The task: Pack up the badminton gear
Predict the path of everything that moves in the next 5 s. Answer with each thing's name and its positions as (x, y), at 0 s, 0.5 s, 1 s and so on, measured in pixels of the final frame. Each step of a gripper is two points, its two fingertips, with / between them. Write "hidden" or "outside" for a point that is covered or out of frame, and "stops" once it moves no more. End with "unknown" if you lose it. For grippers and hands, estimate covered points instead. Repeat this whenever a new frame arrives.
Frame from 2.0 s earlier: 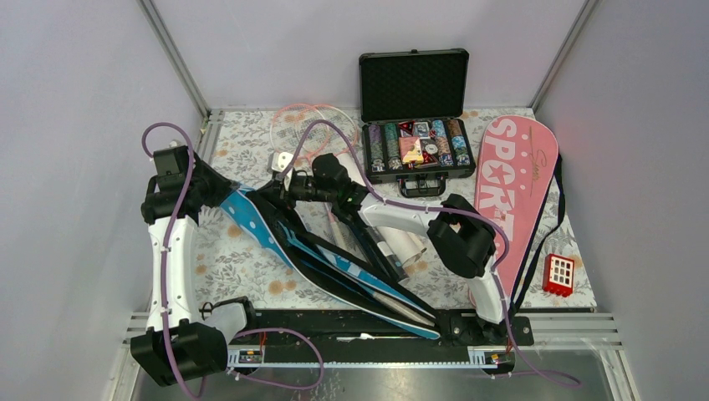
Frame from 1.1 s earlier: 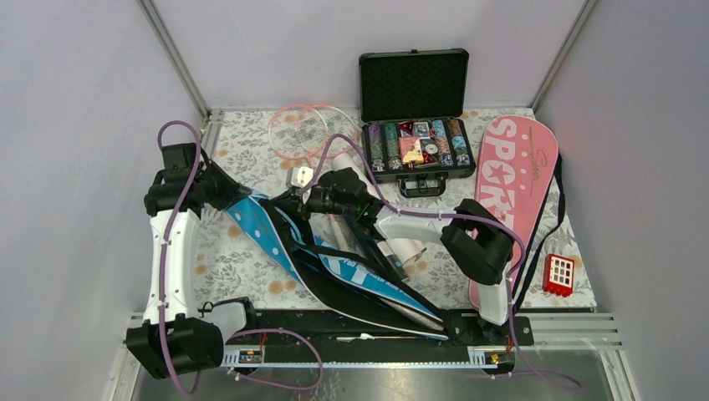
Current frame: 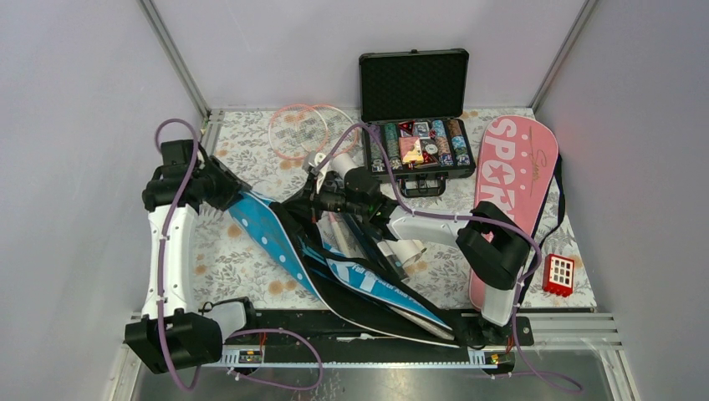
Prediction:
blue racket bag: (326, 268) (330, 268) (335, 268) (336, 269) (339, 270) stops
robot's left gripper: (241, 196)/(249, 187) (232, 197)/(244, 180) (246, 189)/(251, 184) (244, 187)/(245, 186) (244, 186)/(246, 185) stops
robot's right gripper: (282, 205)/(282, 205) (275, 209)/(275, 209) (275, 208)/(275, 208) (283, 206)/(283, 206) (288, 216)/(290, 209) (280, 234)/(283, 223) (274, 236)/(274, 236) (281, 224)/(285, 215) (282, 239)/(288, 223) (291, 227)/(291, 226) (290, 233)/(295, 223)

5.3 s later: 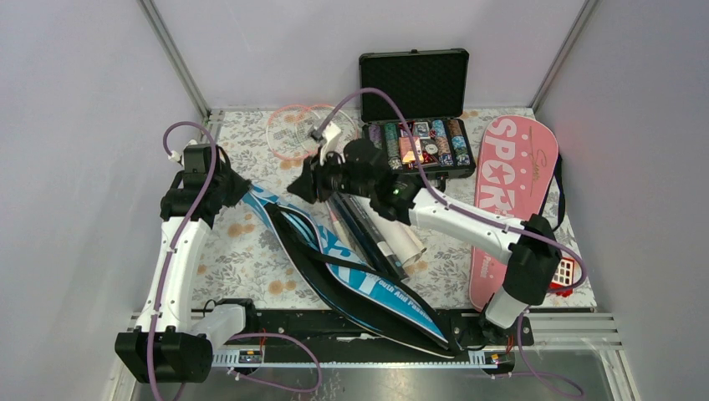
blue racket bag: (343, 274) (344, 274) (345, 275) (345, 275) (345, 275) (345, 275) (345, 275) (349, 278) (349, 272) (342, 265) (329, 256)
robot's left gripper: (249, 186)/(250, 185) (249, 186)/(250, 185) (250, 186)/(251, 185) (250, 186)/(251, 185) (250, 187)/(251, 185) (250, 187)/(251, 185) (250, 187)/(251, 185) (252, 187)/(253, 185) (250, 186)/(252, 185) (241, 188)/(242, 187) (225, 181)/(226, 180)
robot's right gripper: (287, 190)/(294, 184) (279, 204)/(287, 202) (274, 202)/(280, 201) (274, 203)/(280, 203) (272, 202)/(277, 203) (272, 203)/(275, 203) (276, 205)/(276, 205) (292, 209)/(292, 209) (323, 226)/(323, 226) (374, 254)/(374, 254) (430, 286)/(430, 286)

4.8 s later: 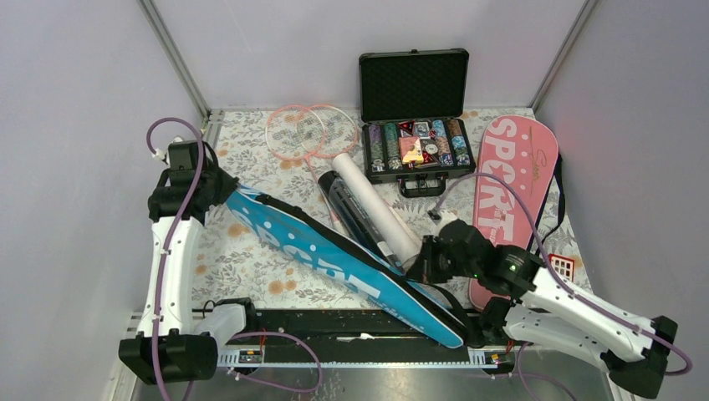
blue racket bag: (335, 261) (320, 249) (303, 235) (291, 227) (282, 225) stops
pink racket bag: (511, 200) (511, 200) (511, 200) (511, 200) (511, 200) (511, 200) (511, 200) (511, 200) (511, 200) (509, 197) (487, 195)
robot's left gripper: (234, 184)/(235, 183) (219, 175)/(221, 173) (207, 160)/(208, 159) (200, 149)/(201, 148) (183, 138)/(184, 138) (195, 119)/(211, 114) (200, 123)/(234, 107) (254, 185)/(287, 175) (247, 193)/(278, 180) (257, 194)/(284, 183) (277, 196)/(303, 187)
robot's right gripper: (407, 274)/(407, 274) (448, 296)/(448, 296) (450, 305)/(450, 305) (422, 281)/(443, 276) (394, 258)/(415, 248) (385, 246)/(408, 237) (402, 219)/(427, 215) (461, 205)/(479, 210) (472, 212)/(481, 215) (487, 200)/(487, 200) (447, 190)/(447, 190)

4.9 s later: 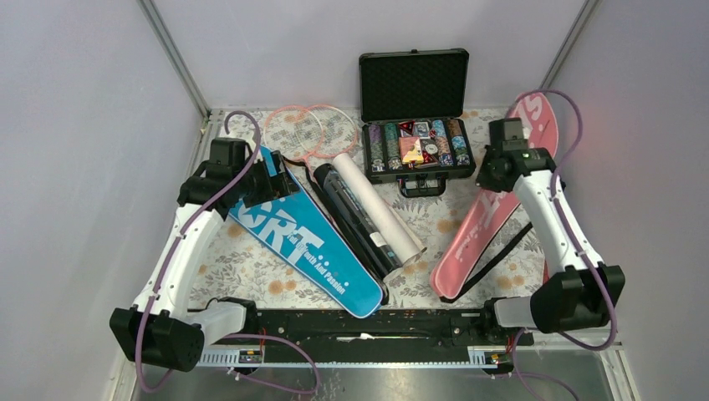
pink racket bag: (502, 189) (453, 207) (454, 213) (454, 215) (454, 214) (389, 132) (237, 149) (233, 202) (252, 203) (258, 205) (255, 208)
robot's left gripper: (271, 196)/(298, 188) (284, 201)/(310, 192) (329, 210)/(355, 208) (413, 209)/(439, 215) (430, 220)/(432, 220) (384, 159)/(386, 159) (249, 166)/(251, 165) (246, 199)/(248, 198) (254, 190)/(256, 189) (222, 221)/(233, 210) (260, 211)/(280, 202)
robot's right gripper: (483, 186)/(483, 186) (417, 198)/(417, 198) (419, 203)/(430, 203) (450, 196)/(463, 198) (451, 199)/(461, 201) (451, 196)/(459, 197) (396, 193)/(404, 193) (340, 209)/(348, 206) (327, 204)/(334, 201) (317, 191)/(321, 189) (321, 196)/(326, 194)

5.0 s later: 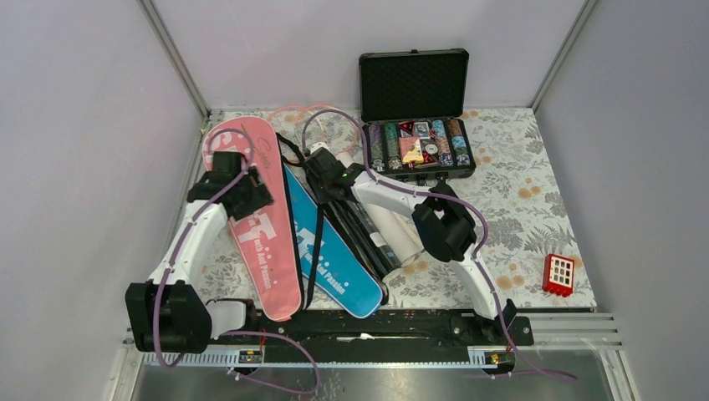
pink racket bag: (255, 208) (254, 208) (254, 208) (253, 209) (247, 210) (242, 212) (244, 217) (246, 222) (250, 220) (257, 217) (257, 216)
pink badminton racket: (317, 179) (317, 179) (317, 179) (317, 179) (315, 179) (312, 179) (312, 178) (311, 176) (318, 175) (328, 174) (331, 173)
robot's left gripper: (252, 211)/(271, 201) (279, 219)/(300, 211) (285, 216)/(286, 216) (282, 217)/(284, 216) (271, 211)/(272, 211) (264, 211)/(266, 210) (274, 219)/(275, 219) (276, 230)/(277, 229) (282, 217)/(284, 217) (282, 220)/(291, 218) (281, 222)/(291, 219)
robot's right gripper: (321, 196)/(326, 194) (319, 204)/(324, 202) (322, 203)/(328, 201) (325, 200)/(330, 198) (325, 208)/(331, 206) (319, 215)/(325, 213) (323, 218)/(329, 215) (327, 210)/(327, 210) (335, 160)/(335, 160) (357, 187)/(358, 187) (340, 183)/(344, 182)

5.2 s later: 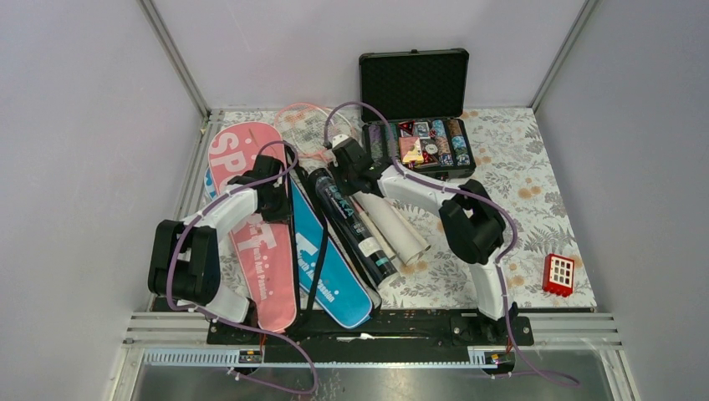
pink badminton racket: (331, 173) (331, 173) (332, 173) (333, 173) (333, 168) (338, 163) (354, 177) (363, 186) (360, 207) (348, 224) (314, 221)
robot's left gripper: (286, 221)/(287, 221) (283, 212)/(284, 212) (281, 214)/(282, 214) (275, 216)/(280, 214) (270, 196)/(287, 188) (285, 185)/(302, 173) (276, 208)/(293, 201) (283, 214)/(284, 213) (277, 203)/(278, 203) (278, 202)/(279, 201) (291, 206)/(292, 206)
robot's right gripper: (340, 189)/(343, 188) (347, 193)/(351, 191) (348, 198)/(351, 196) (352, 202)/(352, 202) (352, 193)/(352, 193) (353, 187)/(353, 187) (373, 204)/(373, 204) (383, 213)/(383, 213) (385, 231)/(385, 231) (376, 247)/(376, 247) (335, 246)/(335, 246)

